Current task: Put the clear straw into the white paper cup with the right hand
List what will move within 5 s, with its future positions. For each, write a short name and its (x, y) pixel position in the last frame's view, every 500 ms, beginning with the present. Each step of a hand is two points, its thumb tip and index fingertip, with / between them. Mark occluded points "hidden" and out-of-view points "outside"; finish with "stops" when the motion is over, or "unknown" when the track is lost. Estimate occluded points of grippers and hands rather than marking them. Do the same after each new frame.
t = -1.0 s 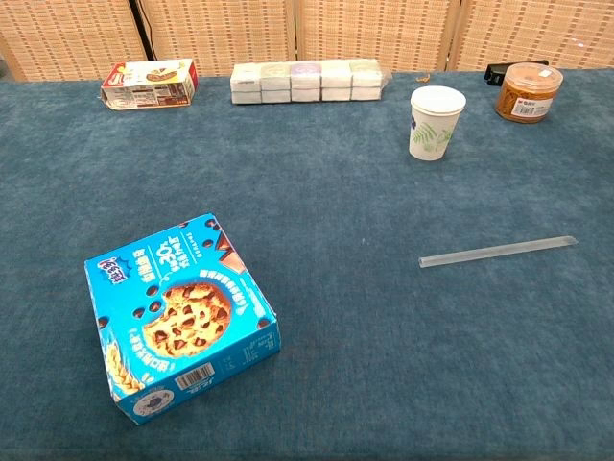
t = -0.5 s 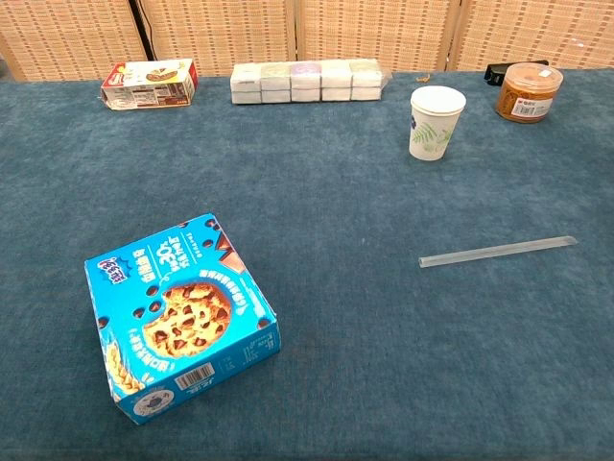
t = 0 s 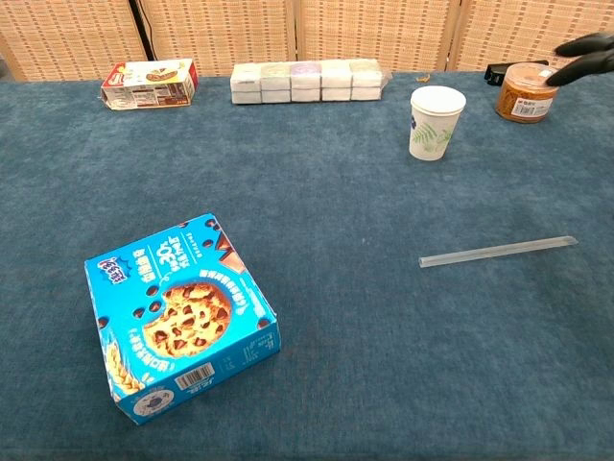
clear plastic straw: (498, 252) (498, 252) (498, 252) (498, 252) (496, 248) (487, 232) (480, 202) (475, 120) (460, 41) (450, 12) (434, 21)
right robot hand: (612, 158)/(547, 83) (491, 268)/(430, 191) (434, 264)/(396, 223) (430, 264)/(405, 243) (431, 267)/(413, 252) (429, 259)/(419, 250) (428, 217)/(423, 208) (431, 95)/(427, 86) outside outside outside

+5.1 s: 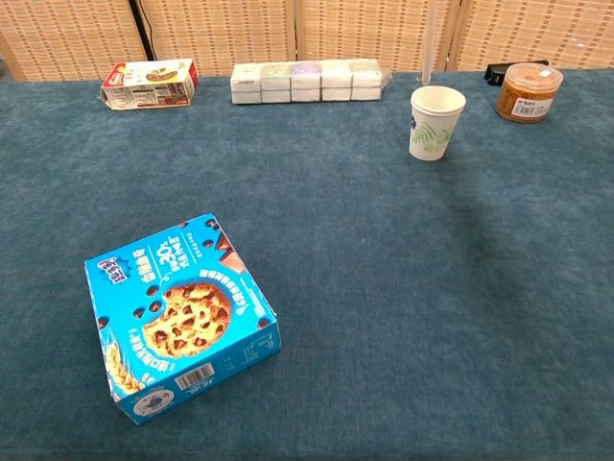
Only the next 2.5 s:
clear plastic straw: (431, 24) (436, 39) (436, 54) (434, 69) (434, 84) (434, 85)
right robot hand: outside outside (430, 0)/(430, 0) (425, 3)/(425, 0) (421, 17)/(419, 2) outside

